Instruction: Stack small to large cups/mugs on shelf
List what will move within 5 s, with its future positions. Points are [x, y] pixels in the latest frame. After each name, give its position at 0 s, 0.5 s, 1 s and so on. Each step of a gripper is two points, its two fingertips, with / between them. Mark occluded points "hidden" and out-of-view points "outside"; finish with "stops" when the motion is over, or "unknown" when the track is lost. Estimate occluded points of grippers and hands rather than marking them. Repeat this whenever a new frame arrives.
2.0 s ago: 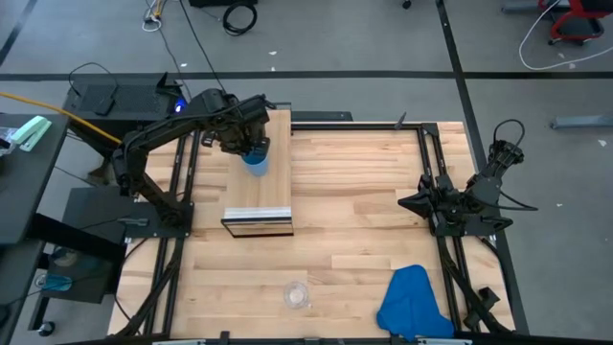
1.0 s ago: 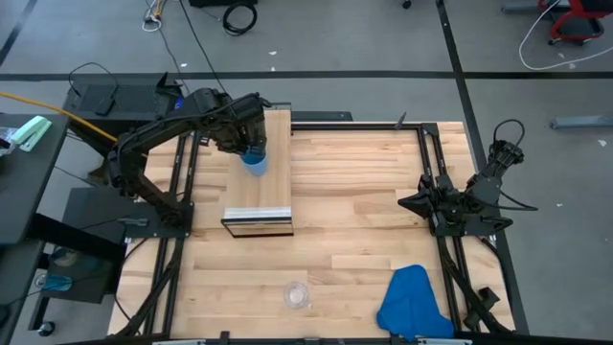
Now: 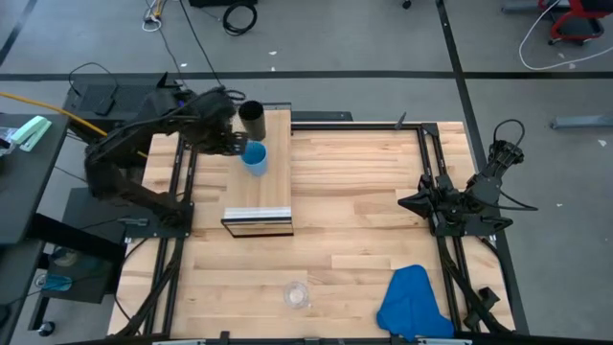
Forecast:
robot's left gripper: [227, 153]/[237, 154] [218, 188]/[225, 190] [217, 250]/[224, 255] [249, 285]/[256, 288] [283, 292]/[289, 294] [283, 289]/[287, 291] [284, 287]/[288, 289] [284, 287]/[289, 289] [285, 286]/[288, 288] [287, 286]/[287, 287] [285, 295]/[285, 296]

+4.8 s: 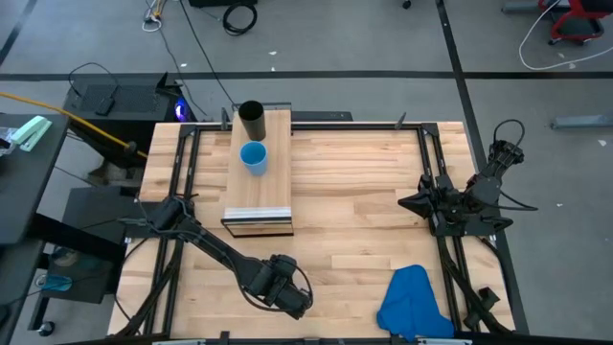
clear plastic cup: [297, 295] [285, 306] [276, 289] [271, 255] [266, 220] [261, 191] [261, 189] [257, 194] stops
robot's left gripper: [285, 290]/[286, 290] [273, 294]/[273, 294] [258, 277]/[258, 277] [259, 230]/[259, 230] [239, 195]/[239, 195] [243, 184]/[243, 184] [243, 180]/[243, 180] [239, 187]/[239, 187] stops

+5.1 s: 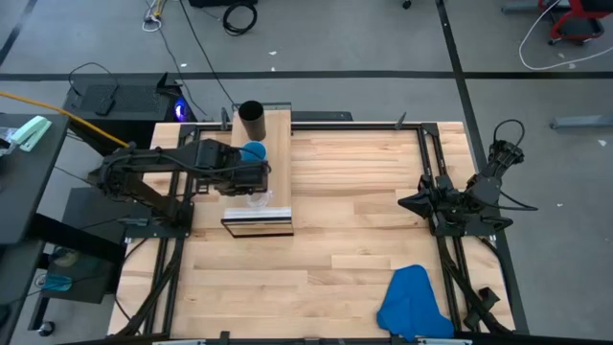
robot's left gripper: [241, 189]/[241, 189] [240, 189]/[241, 189] [240, 189]/[242, 189] [239, 189]/[242, 189] [238, 187]/[240, 187] [238, 177]/[240, 178] [228, 182]/[228, 183] [216, 200]/[217, 201] [223, 250]/[223, 253] [232, 270]/[232, 272] outside

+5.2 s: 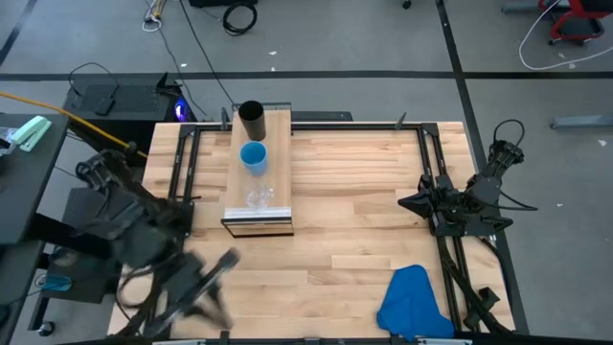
robot's left gripper: [221, 340]/[219, 342] [219, 258]/[217, 261] [195, 251]/[192, 254] [193, 264]/[191, 266] [194, 251]/[193, 252] [205, 256]/[203, 258] [215, 256]/[213, 258] stops
robot's right gripper: [398, 202]/[398, 201] [398, 202]/[398, 201] [398, 202]/[398, 201] [398, 202]/[398, 201] [398, 202]/[398, 201] [398, 202]/[398, 201] [398, 202]/[398, 201] [398, 202]/[398, 201] [398, 202]/[398, 201] [413, 203]/[413, 202] [431, 202]/[430, 201]

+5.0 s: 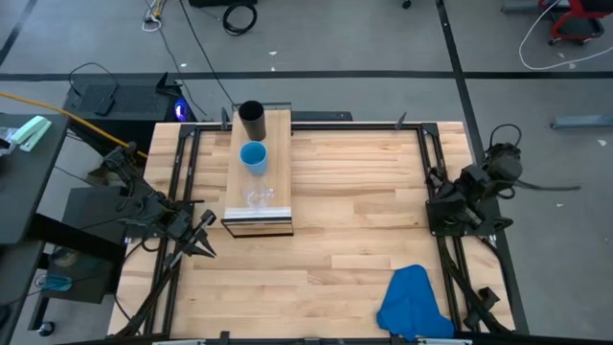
robot's right gripper: [431, 202]/[430, 201] [424, 216]/[423, 215] [417, 224]/[417, 224] [404, 236]/[403, 235] [391, 225]/[391, 223] stops

